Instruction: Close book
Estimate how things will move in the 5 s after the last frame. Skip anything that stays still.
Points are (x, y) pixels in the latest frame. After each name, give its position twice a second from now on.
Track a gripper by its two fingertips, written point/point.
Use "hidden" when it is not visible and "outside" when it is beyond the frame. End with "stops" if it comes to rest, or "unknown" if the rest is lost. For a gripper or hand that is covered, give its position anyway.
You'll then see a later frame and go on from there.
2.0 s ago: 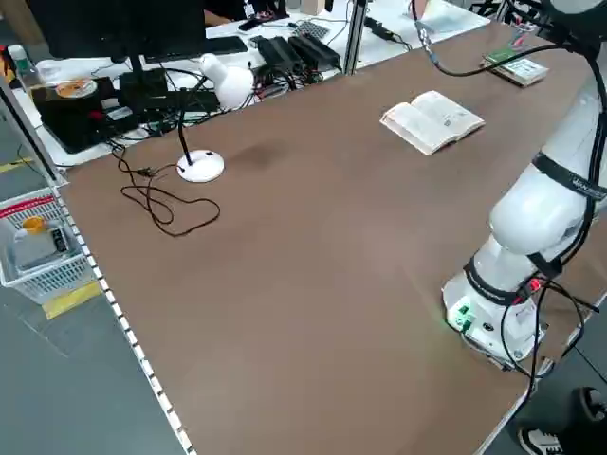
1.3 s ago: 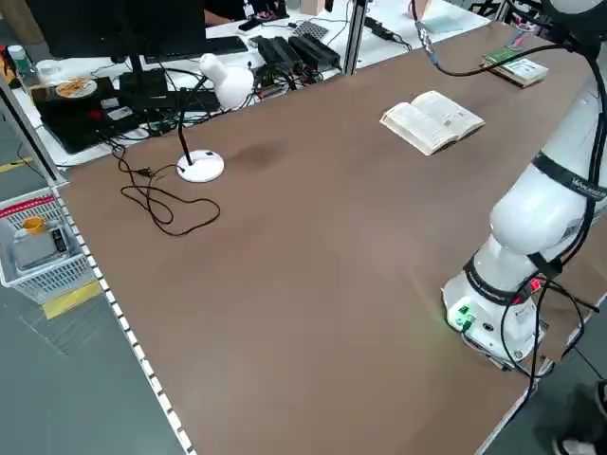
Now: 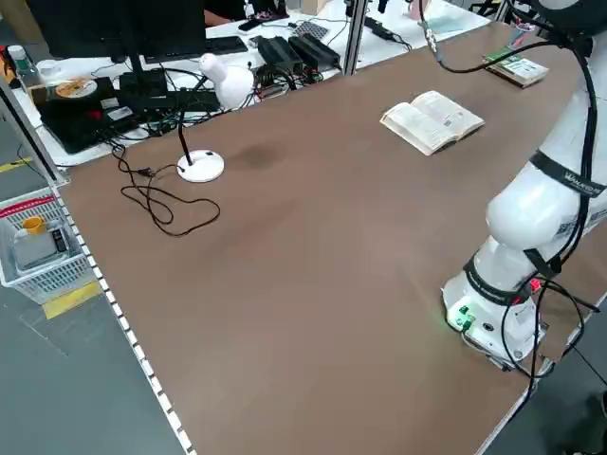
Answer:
black two-finger gripper: (349, 16)/(381, 12) (353, 21)/(384, 17) (356, 26)/(387, 22) (359, 31)/(390, 27) (362, 39)/(392, 34) (364, 46)/(393, 41) (365, 52)/(394, 47) (366, 58)/(395, 54) (371, 69)/(400, 65) (373, 76)/(401, 72) (374, 79)/(401, 76)

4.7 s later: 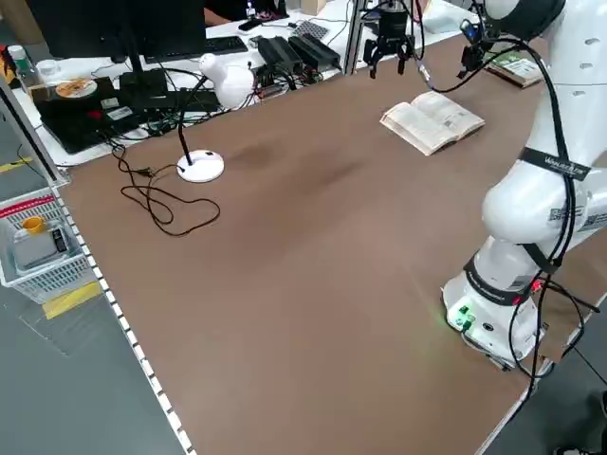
black two-finger gripper: (373, 78)/(400, 74) (374, 80)/(402, 77) (375, 83)/(403, 79) (377, 86)/(404, 82) (377, 89)/(405, 86) (377, 92)/(405, 88) (377, 93)/(405, 89) (378, 94)/(406, 90) (380, 94)/(407, 90) (382, 94)/(409, 90) (383, 89)/(410, 87)

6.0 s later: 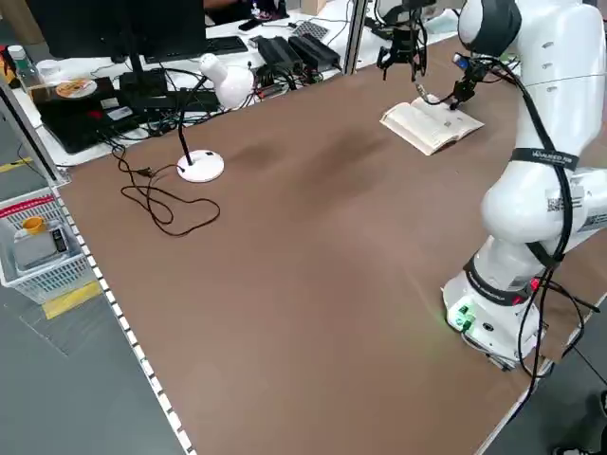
black two-finger gripper: (384, 81)/(414, 81) (388, 83)/(417, 84) (393, 90)/(421, 91) (397, 98)/(425, 99) (399, 103)/(427, 104) (397, 103)/(425, 104) (394, 104)/(421, 105) (389, 106)/(416, 107) stops

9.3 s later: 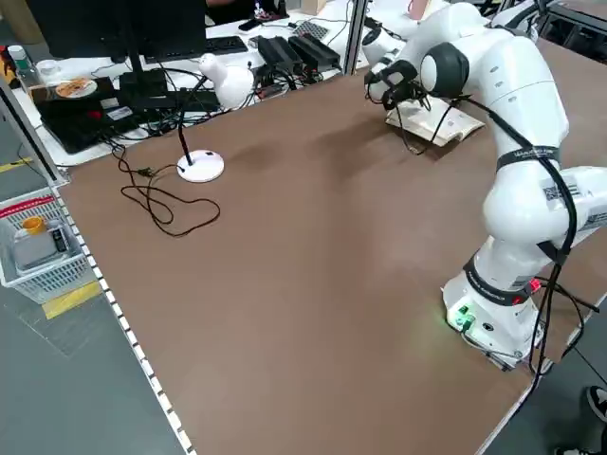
white paperback book: (434, 119) (436, 118) (438, 117) (440, 116) (442, 115) (444, 114) (445, 113) (446, 112) stops
black two-finger gripper: (396, 112)/(422, 106) (397, 111)/(423, 104) (397, 110)/(424, 103) (399, 108)/(426, 100) (400, 106)/(428, 98) (403, 106)/(430, 97) (407, 108)/(433, 98) (411, 109)/(436, 99) (412, 108)/(437, 97) (414, 106)/(439, 96) (416, 103)/(442, 94)

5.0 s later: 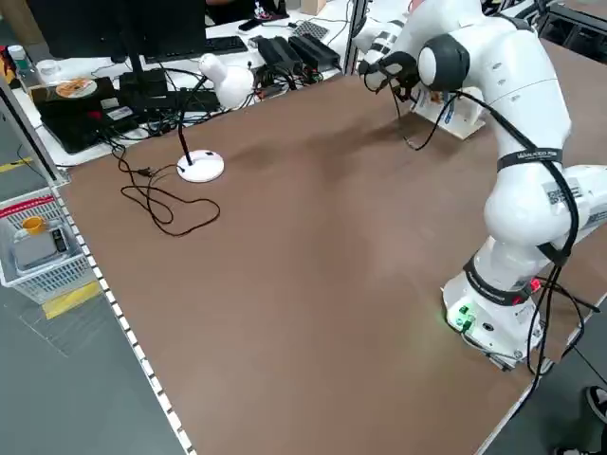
black two-finger gripper: (416, 103)/(442, 94) (416, 100)/(442, 91) (416, 97)/(442, 88) (414, 85)/(441, 76) (411, 66)/(440, 58) (408, 47)/(439, 40) (398, 34)/(430, 27) (384, 25)/(415, 20) (369, 24)/(401, 19) (355, 22)/(386, 18) (341, 20)/(373, 17)

